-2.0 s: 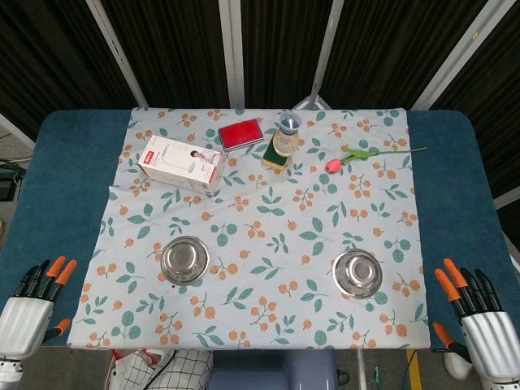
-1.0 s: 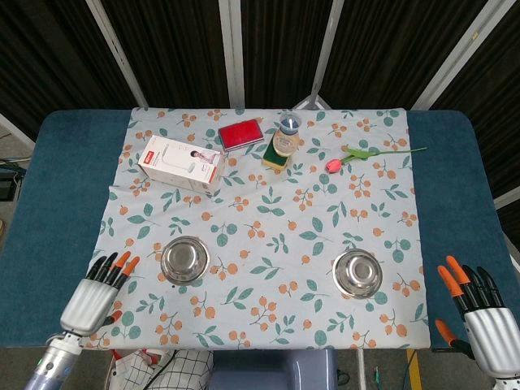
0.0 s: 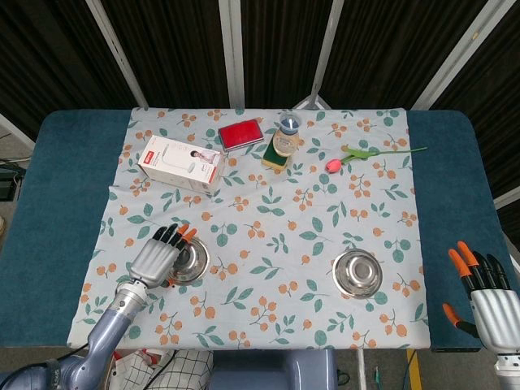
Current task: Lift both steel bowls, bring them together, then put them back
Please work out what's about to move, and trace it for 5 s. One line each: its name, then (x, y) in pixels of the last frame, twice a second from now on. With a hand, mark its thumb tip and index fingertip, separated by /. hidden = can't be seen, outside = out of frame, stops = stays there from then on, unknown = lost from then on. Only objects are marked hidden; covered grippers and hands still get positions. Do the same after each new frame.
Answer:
steel bowl: (184, 260) (188, 258) (192, 252) (187, 222) (181, 205) (180, 206) (185, 208) (183, 206) (186, 210) (197, 209) (212, 206)
steel bowl: (357, 273) (357, 273) (357, 273) (357, 273) (357, 273) (357, 273) (357, 274) (357, 277) (357, 265) (361, 242) (374, 207)
left robot hand: (173, 281)/(195, 230) (179, 277)/(200, 235) (184, 274)/(204, 231) (179, 246)/(196, 197) (175, 229)/(190, 179) (173, 230)/(188, 180) (177, 232)/(194, 183) (175, 230)/(192, 182) (178, 232)/(195, 184) (190, 233)/(206, 183) (206, 232)/(220, 180)
right robot hand: (444, 305)/(450, 250) (448, 303)/(456, 249) (448, 299)/(457, 245) (407, 288)/(402, 239) (362, 292)/(343, 247) (362, 298)/(342, 253) (364, 297)/(345, 252) (361, 297)/(343, 254) (362, 288)/(347, 242) (359, 268)/(357, 218) (367, 230)/(376, 180)

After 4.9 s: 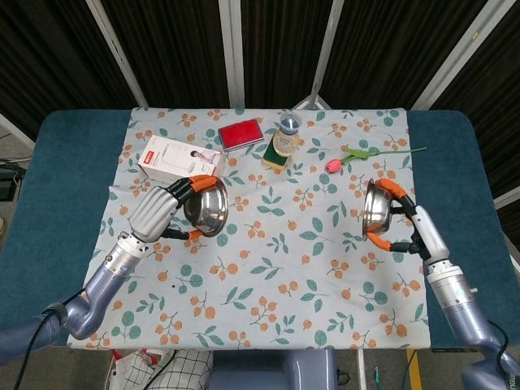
steel bowl: (207, 206) (229, 205) (259, 211) (270, 218) (277, 224) (275, 228) (270, 229) (275, 235) (280, 240) (273, 240) (240, 223)
steel bowl: (376, 210) (366, 197) (340, 213) (317, 226) (301, 239) (304, 240) (317, 232) (306, 244) (297, 256) (315, 246) (357, 226)
left robot hand: (201, 232)/(216, 180) (226, 232)/(237, 180) (253, 237)/(269, 186) (263, 243)/(281, 194) (269, 249)/(289, 200) (267, 252)/(288, 205) (259, 251)/(284, 208) (263, 256)/(289, 213) (269, 260)/(294, 218) (260, 258)/(287, 218) (230, 245)/(254, 199)
right robot hand: (368, 234)/(377, 182) (363, 215)/(371, 171) (337, 230)/(342, 188) (315, 244)/(318, 199) (300, 258)/(303, 211) (303, 259)/(307, 212) (317, 251)/(321, 205) (307, 263)/(309, 215) (297, 274)/(300, 224) (314, 268)/(316, 217) (350, 250)/(359, 199)

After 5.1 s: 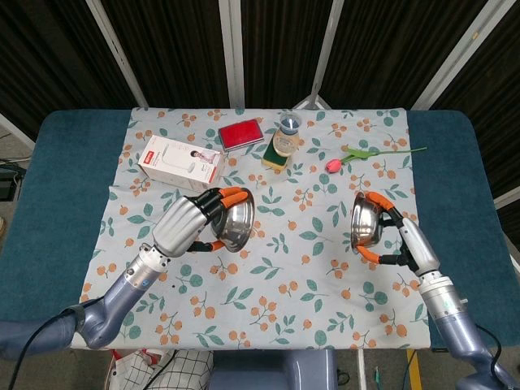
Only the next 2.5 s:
steel bowl: (233, 219) (201, 232) (188, 247) stops
steel bowl: (366, 223) (366, 247) (357, 266) (349, 274) (344, 275) (344, 275)
left robot hand: (224, 243)/(247, 195) (192, 255)/(211, 208) (179, 267)/(199, 219) (179, 269)/(201, 218) (150, 277)/(168, 223) (106, 288)/(118, 232)
right robot hand: (357, 246)/(367, 195) (370, 271)/(356, 226) (364, 288)/(345, 247) (349, 296)/(334, 250) (363, 286)/(356, 238) (401, 271)/(402, 222)

